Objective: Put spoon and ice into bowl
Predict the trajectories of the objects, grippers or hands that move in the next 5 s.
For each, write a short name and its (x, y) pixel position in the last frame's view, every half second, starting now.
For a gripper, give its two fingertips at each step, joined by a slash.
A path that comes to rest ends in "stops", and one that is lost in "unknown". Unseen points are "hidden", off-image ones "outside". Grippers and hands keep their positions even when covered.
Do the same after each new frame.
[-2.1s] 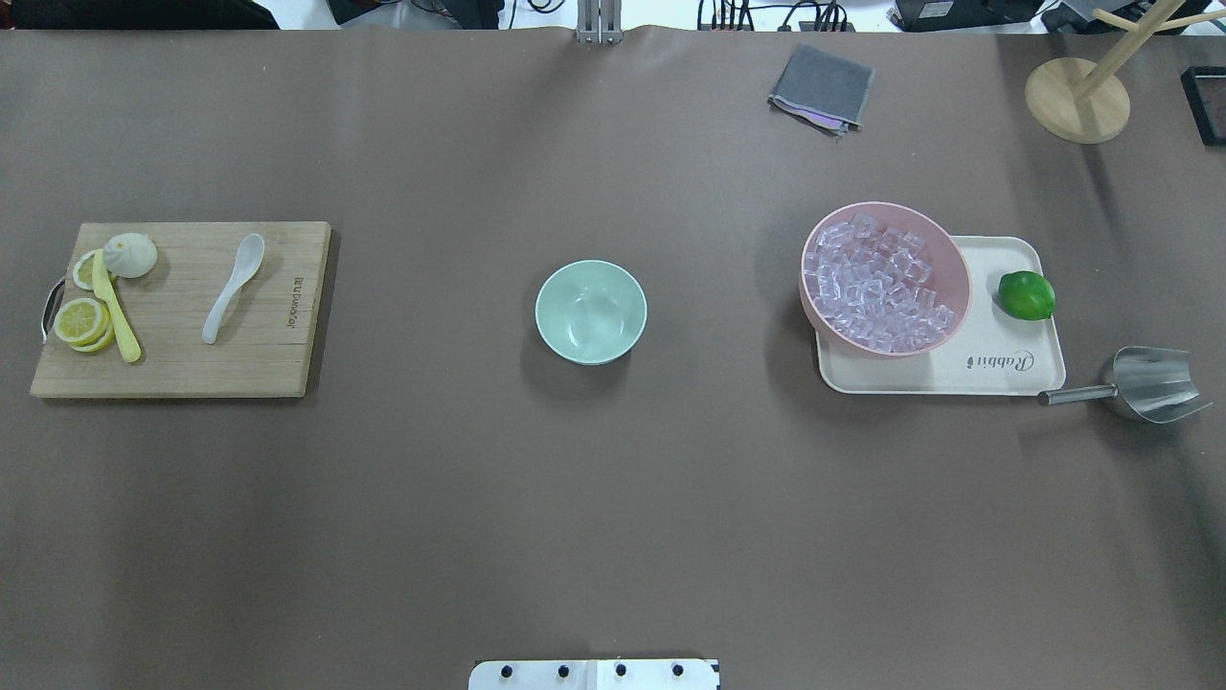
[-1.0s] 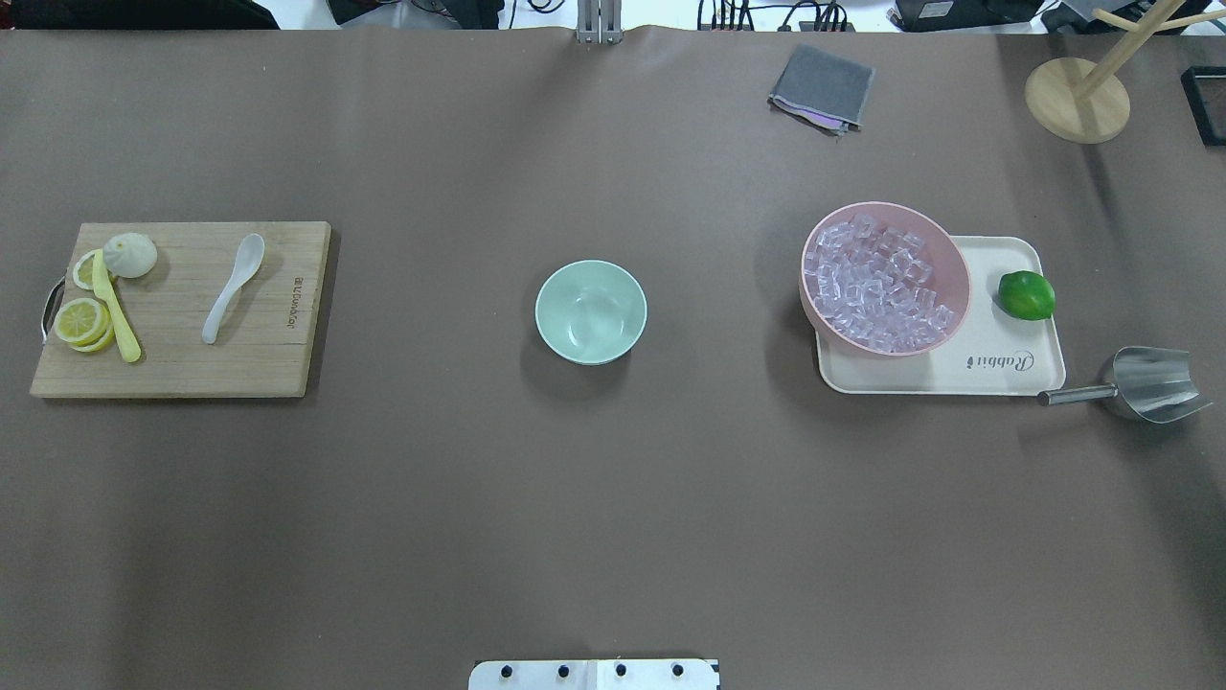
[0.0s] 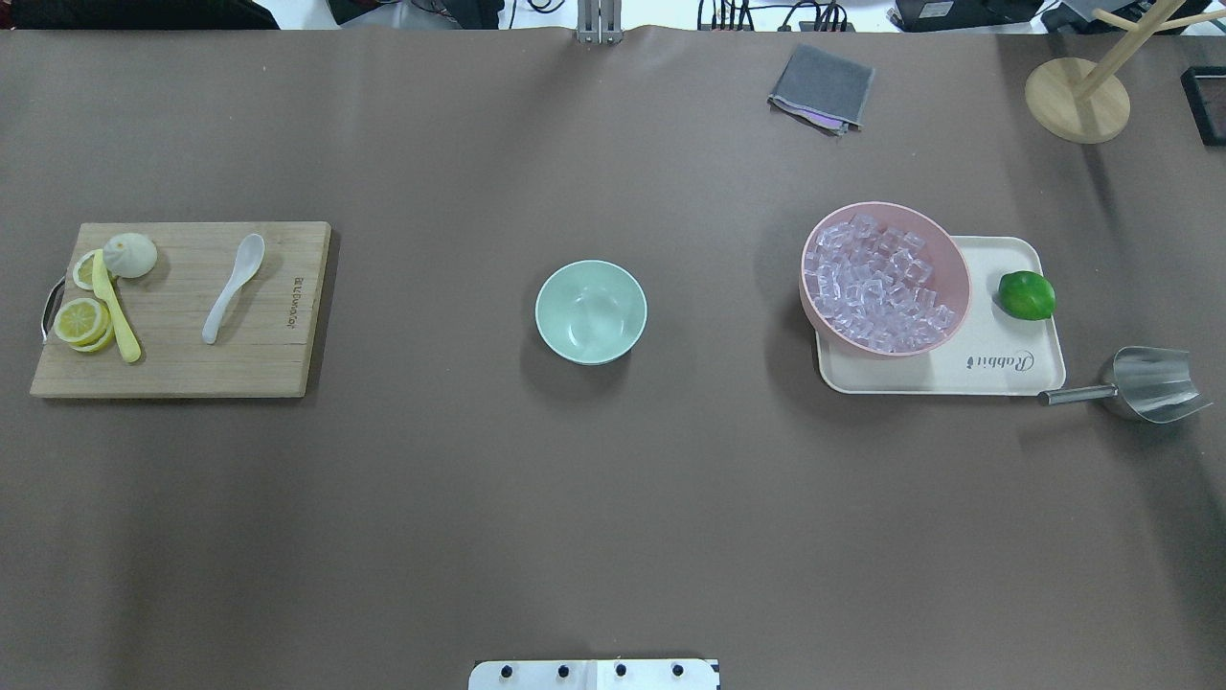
white ceramic spoon: (236, 286) (236, 286) (236, 286) (236, 286) (236, 286) (236, 286) (236, 286) (255, 277) (334, 256) (471, 262) (555, 299)
robot's left gripper: outside outside outside (78, 264)/(127, 280) (158, 256)/(202, 274) (202, 273)/(243, 287) (218, 287)/(247, 297) (235, 290)/(246, 293) (332, 258)/(343, 258) (467, 272)/(480, 271) (553, 299)/(566, 297)
robot's right gripper: outside (1217, 255)/outside (1141, 239)/(1200, 227) (1037, 229)/(1096, 220) (944, 240)/(1005, 228) (912, 249)/(973, 235) (908, 254)/(969, 240) (906, 257)/(967, 243) (893, 267)/(955, 252) (870, 275)/(931, 257) (860, 281)/(920, 263)

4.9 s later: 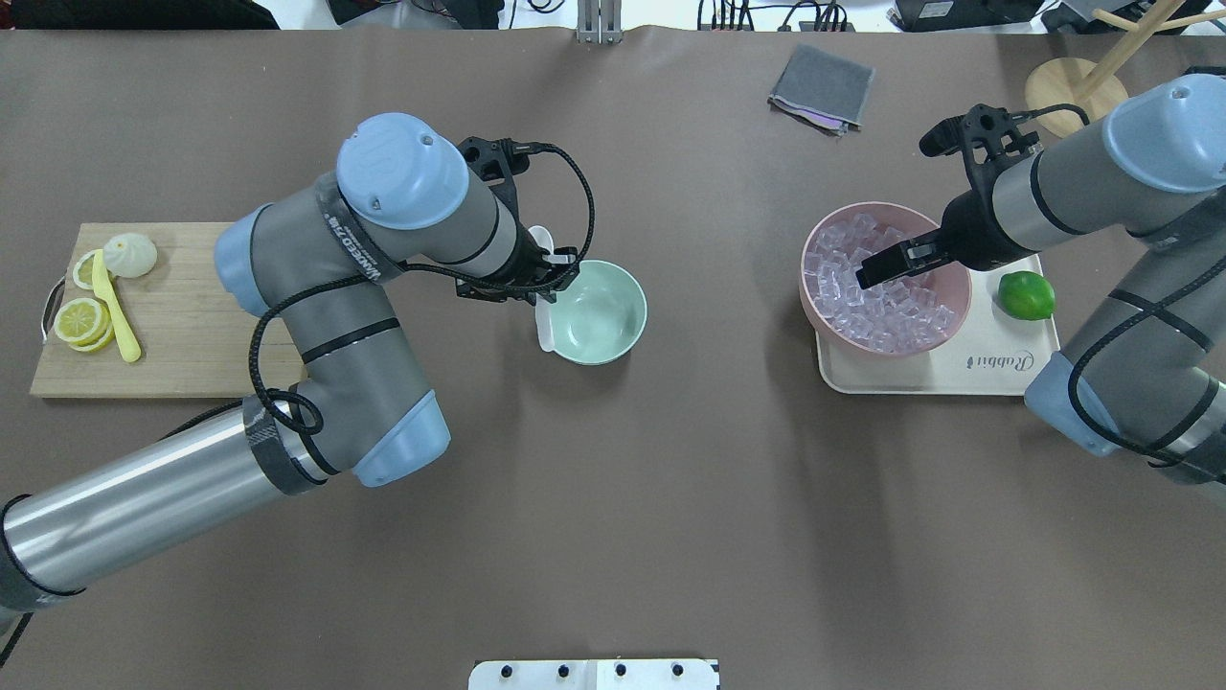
white ceramic spoon: (544, 288) (590, 334) stops
clear ice cube: (866, 307) (866, 307) (866, 307) (866, 307) (866, 307) (866, 307) (866, 307) (866, 306) (864, 273) (769, 260) (611, 293)
robot's left gripper: (538, 295)/(551, 293) (576, 306)/(606, 299) (552, 302)/(625, 285) (542, 296)/(616, 279) (536, 298)/(609, 281) (535, 299)/(608, 281) (525, 301)/(597, 284) (505, 309)/(578, 293) (489, 309)/(562, 295) (320, 288)/(394, 287) (181, 270)/(252, 280)
robot's right gripper: (863, 280)/(923, 262) (859, 284)/(917, 267) (851, 273)/(905, 257) (858, 278)/(909, 264) (858, 287)/(909, 274) (860, 296)/(909, 285) (862, 304)/(895, 298) (865, 307)/(880, 305) (875, 276)/(890, 274) (752, 261)/(768, 261) (580, 295)/(599, 297)

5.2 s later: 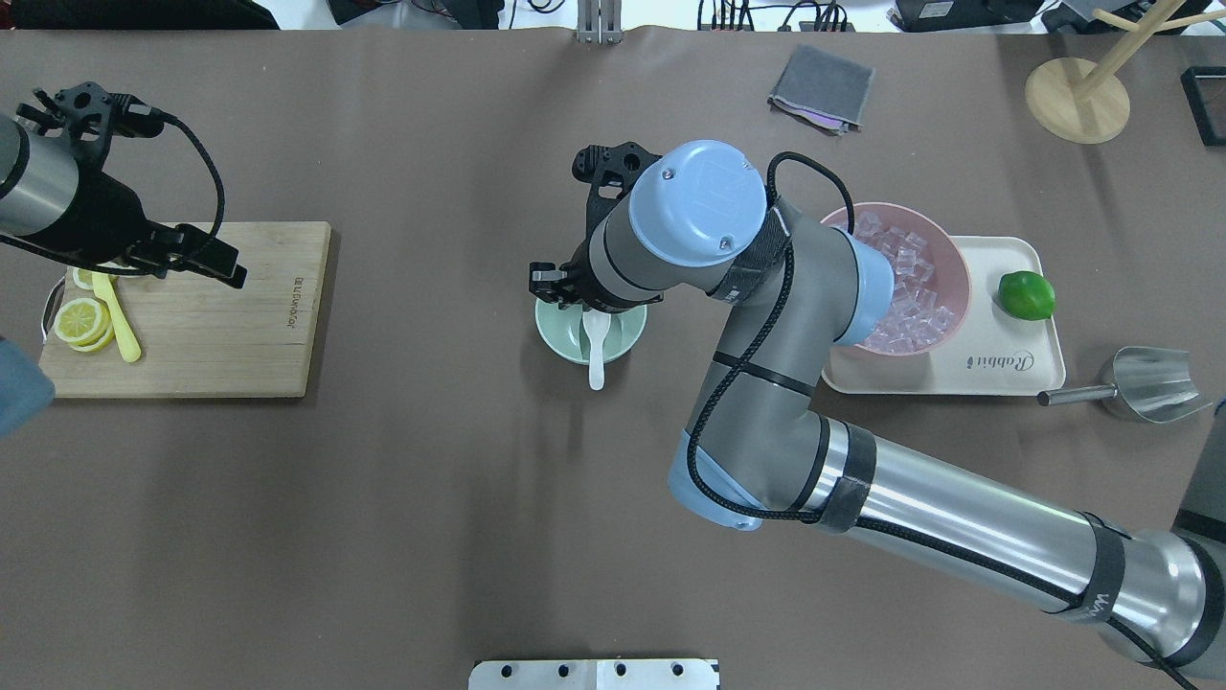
clear ice cube: (561, 303) (574, 323) (579, 333) stops
robot's left gripper: (171, 269)/(242, 279) (168, 269)/(239, 278) (158, 271)/(229, 280) (3, 242)/(74, 263) outside outside outside outside outside stops
robot's right gripper: (568, 300)/(586, 301) (558, 300)/(597, 305) (609, 270)/(684, 278) (879, 209)/(949, 208) (1188, 224)/outside outside outside stops

